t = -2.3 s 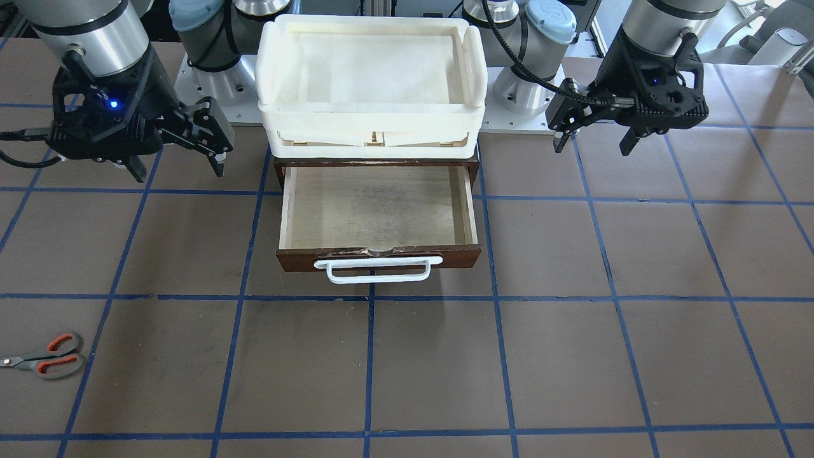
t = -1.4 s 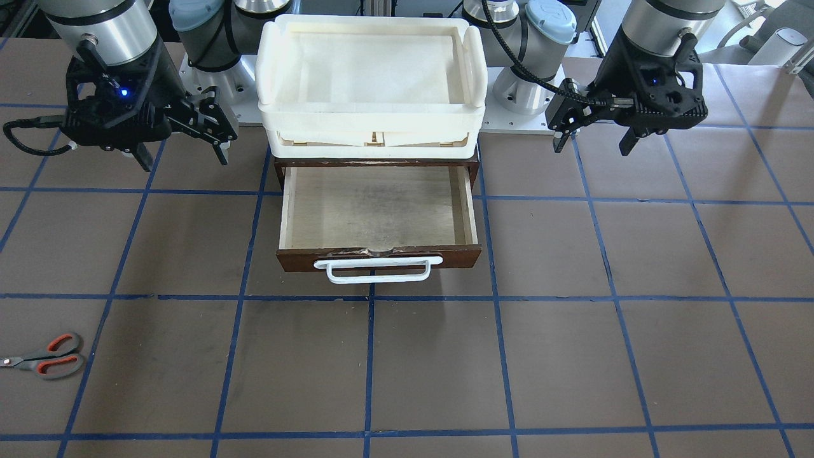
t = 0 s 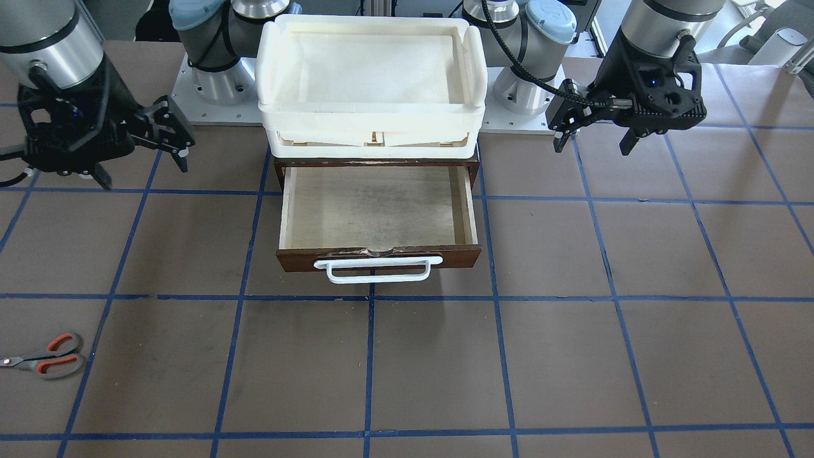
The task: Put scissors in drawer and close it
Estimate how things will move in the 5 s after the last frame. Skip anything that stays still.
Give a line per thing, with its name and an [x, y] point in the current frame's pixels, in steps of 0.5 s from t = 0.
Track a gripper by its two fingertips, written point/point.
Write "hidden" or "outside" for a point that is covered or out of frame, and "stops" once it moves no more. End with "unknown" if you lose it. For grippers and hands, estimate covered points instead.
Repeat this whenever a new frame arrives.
scissors with orange-grey handles: [33, 359] [33, 359] [33, 359] [33, 359] [33, 359] [33, 358] [33, 357] [31, 353] [13, 321] [50, 253] [159, 229]
robot's right gripper: [180, 159]/[112, 176] [99, 173]/[43, 207] [40, 228]/[4, 274] [28, 276]/[7, 323] [32, 297]/[17, 340] [33, 304]/[21, 340] [33, 310]/[23, 339] [29, 315]/[23, 332] [6, 291]/outside [32, 234]/[26, 254] [159, 192]/[158, 212]

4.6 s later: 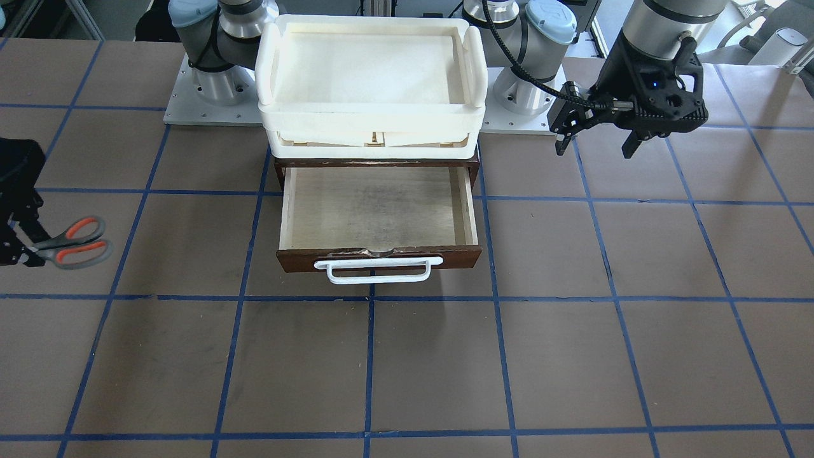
scissors with orange-grey handles: [53, 246] [172, 227] [290, 208] [363, 203] [388, 211] [388, 211] [388, 214] [388, 219] [388, 225] stops
robot's right gripper: [42, 229]/[37, 249] [174, 189]/[173, 209] [288, 177]/[290, 195] [357, 181]/[359, 198] [374, 187]/[377, 203] [373, 186]/[376, 203] [376, 187]/[377, 204] [374, 183]/[374, 210] [362, 183]/[360, 216] [281, 185]/[262, 220] [225, 146]/[179, 175]

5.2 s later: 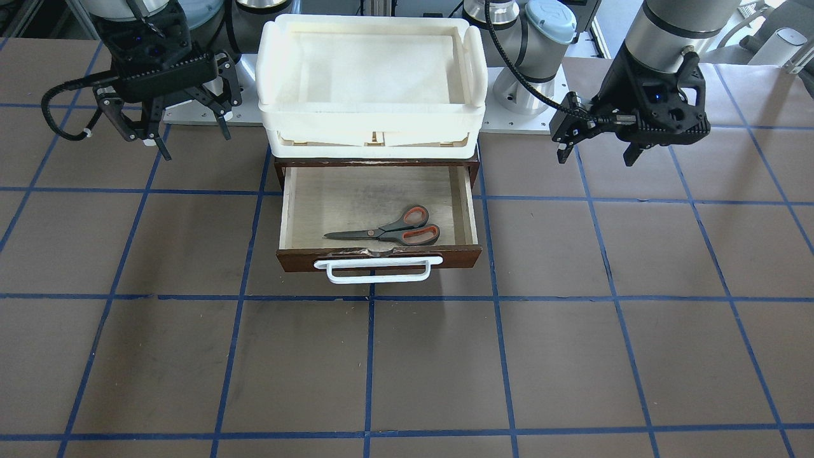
robot's left gripper: [627, 155]/[565, 156] [629, 162]/[566, 163] [618, 196]/[554, 199] [560, 247]/[499, 252] [500, 281]/[446, 289] [468, 291]/[416, 300] [453, 290]/[404, 302] [450, 283]/[403, 297] [449, 275]/[402, 289] [448, 266]/[400, 281] [448, 258]/[401, 272]
robot's right gripper: [224, 131]/[171, 151] [227, 126]/[168, 132] [230, 129]/[158, 131] stops

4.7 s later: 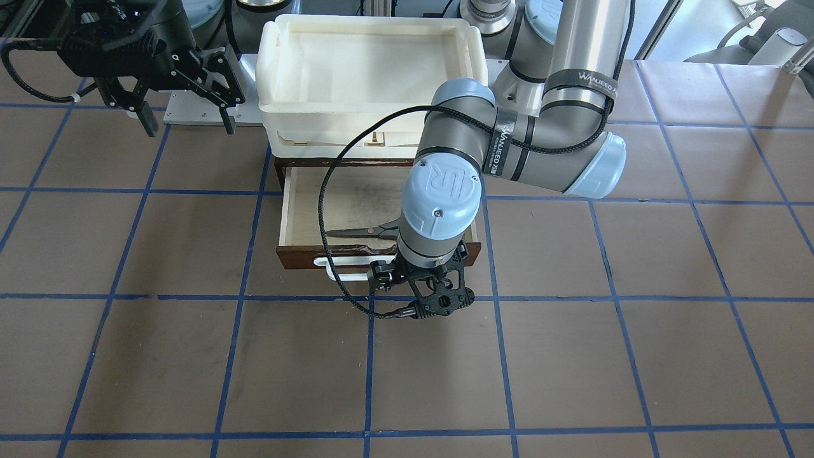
scissors with orange-grey handles: [388, 228] [388, 226] [387, 224] [387, 221] [388, 214] [388, 210] [387, 206] [387, 203] [387, 199] [387, 193] [387, 187]
wooden drawer with white handle: [378, 219] [377, 216] [377, 214] [376, 211] [379, 203] [379, 200] [378, 197] [378, 194] [378, 191] [378, 184] [378, 177]
robot's left gripper: [448, 263]/[400, 278] [449, 255]/[402, 269] [448, 259]/[401, 274] [449, 256]/[402, 270] [450, 244]/[403, 260] [450, 234]/[404, 250] [449, 236]/[403, 252] [450, 238]/[404, 254] [450, 230]/[404, 246] [452, 219]/[406, 235] [453, 209]/[408, 225]

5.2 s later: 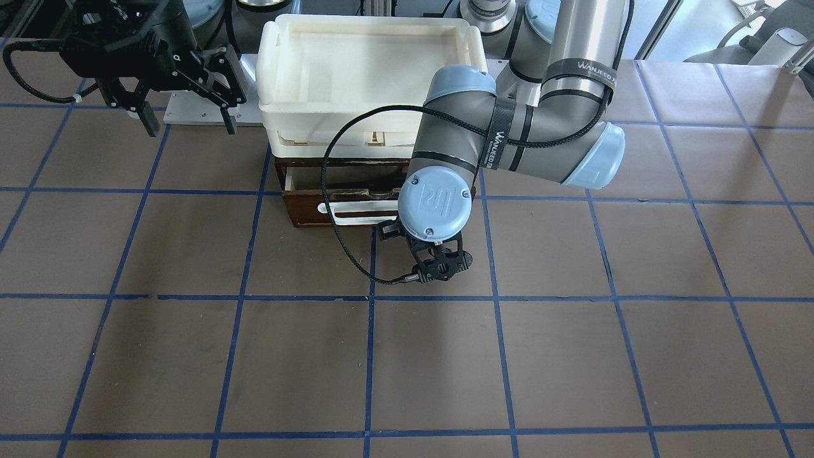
wooden drawer with white handle: [378, 173] [378, 166] [378, 161] stops
robot's left gripper: [452, 204]/[408, 220] [453, 191]/[409, 207] [454, 186]/[410, 202] [454, 184]/[411, 201] [454, 181]/[411, 199] [453, 180]/[410, 197] [453, 179]/[409, 196] [453, 177]/[410, 193] [457, 197]/[412, 215] [470, 216]/[420, 231] [530, 231]/[471, 237]

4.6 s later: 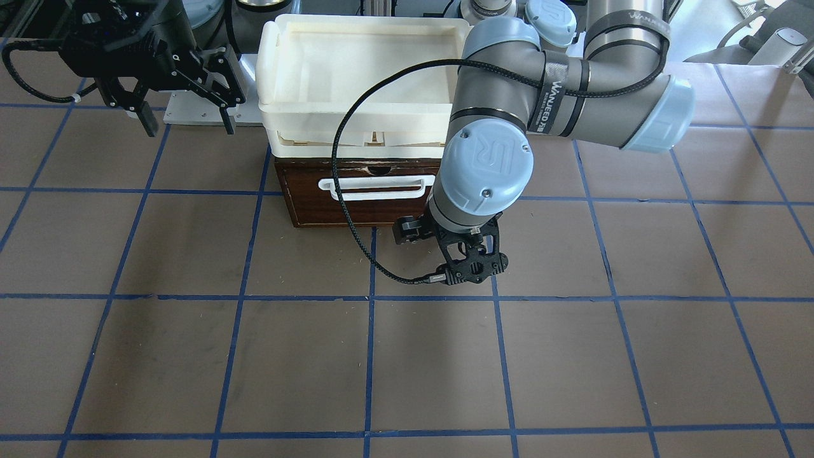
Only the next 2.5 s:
robot's left gripper: [474, 218]/[423, 232] [539, 231]/[478, 237] [619, 219]/[553, 225] [661, 202]/[592, 207] [641, 184]/[576, 188] [625, 182]/[561, 187]

